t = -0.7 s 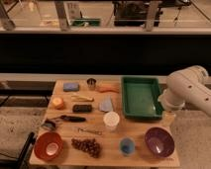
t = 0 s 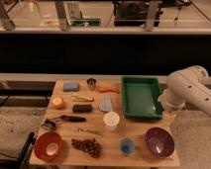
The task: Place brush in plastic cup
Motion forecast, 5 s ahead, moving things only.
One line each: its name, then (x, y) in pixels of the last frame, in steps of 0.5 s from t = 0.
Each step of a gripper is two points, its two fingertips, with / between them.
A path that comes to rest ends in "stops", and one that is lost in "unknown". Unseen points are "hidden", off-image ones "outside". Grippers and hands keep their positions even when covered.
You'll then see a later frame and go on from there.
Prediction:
robot's right gripper: (165, 123)/(159, 99) (165, 123)/(159, 99) (163, 125)/(156, 101) (160, 128)/(152, 103) (153, 131)/(144, 106) (146, 134)/(135, 109) (139, 137)/(127, 112) (132, 140)/(120, 115) (126, 141)/(113, 116) (115, 141)/(102, 117) (109, 140)/(97, 117)

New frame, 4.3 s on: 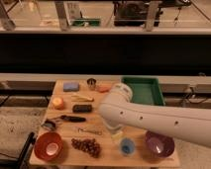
robot's right gripper: (118, 141)/(105, 117) (113, 141)/(101, 117) (106, 140)/(94, 117) (101, 139)/(89, 116) (97, 139)/(85, 116) (92, 138)/(81, 115) (90, 135)/(82, 118) (90, 133)/(84, 119) (91, 133)/(85, 115) (87, 136)/(80, 113) (84, 130)/(78, 109)

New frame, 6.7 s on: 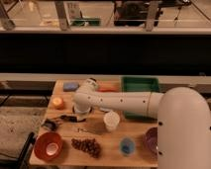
black-handled brush: (63, 122) (63, 122) (63, 122) (63, 122) (63, 122) (64, 122) (65, 121) (64, 118) (67, 115) (69, 111) (70, 110)
robot's right gripper: (79, 121)/(76, 110) (78, 122)/(76, 111) (79, 123)/(76, 111) (80, 123)/(77, 112) (80, 122)/(78, 113) (79, 117)/(79, 116) (80, 113)/(80, 111) (77, 110)/(77, 109) (70, 107)/(70, 105) (69, 103)/(68, 102) (67, 105)/(67, 104)

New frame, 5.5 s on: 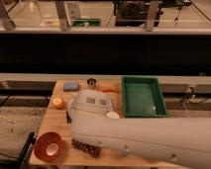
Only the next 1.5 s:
black-handled brush: (76, 112) (86, 113) (93, 115) (98, 117)
robot's right gripper: (73, 106)/(72, 105) (88, 106)/(88, 104) (94, 107)/(94, 105) (101, 109)/(101, 107)

